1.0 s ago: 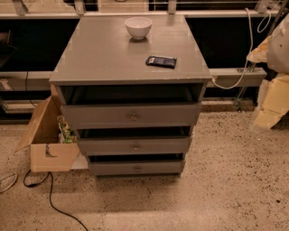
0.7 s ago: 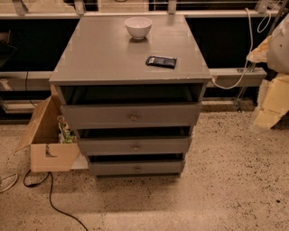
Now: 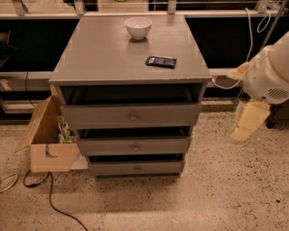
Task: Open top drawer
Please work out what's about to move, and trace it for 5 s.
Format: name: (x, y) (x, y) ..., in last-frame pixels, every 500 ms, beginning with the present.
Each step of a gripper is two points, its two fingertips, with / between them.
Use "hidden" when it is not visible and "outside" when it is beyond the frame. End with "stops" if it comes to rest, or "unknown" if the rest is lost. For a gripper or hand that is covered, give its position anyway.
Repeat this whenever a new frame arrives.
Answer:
robot gripper: (235, 141)/(228, 75) (217, 147)/(210, 88) (200, 150)/(194, 99) (196, 150)/(191, 101) (193, 149)/(188, 103) (187, 146)/(183, 103) (179, 140)/(175, 99) (173, 134)/(168, 97) (171, 132)/(167, 97) (171, 129)/(169, 106) (172, 123)/(171, 115)

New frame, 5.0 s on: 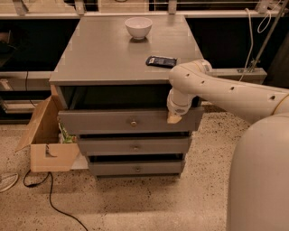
gray top drawer: (131, 111) (131, 112) (131, 112) (131, 112) (131, 113) (131, 113) (131, 115) (131, 118) (131, 121) stops
robot gripper: (172, 123)/(171, 115) (172, 122)/(171, 116) (172, 122)/(172, 117) (172, 125)/(171, 115) (173, 135)/(171, 111) (173, 141)/(170, 112) (173, 140)/(170, 119) (172, 137)/(171, 128) (173, 140)/(173, 133) (174, 144)/(171, 124) (178, 149)/(173, 111)

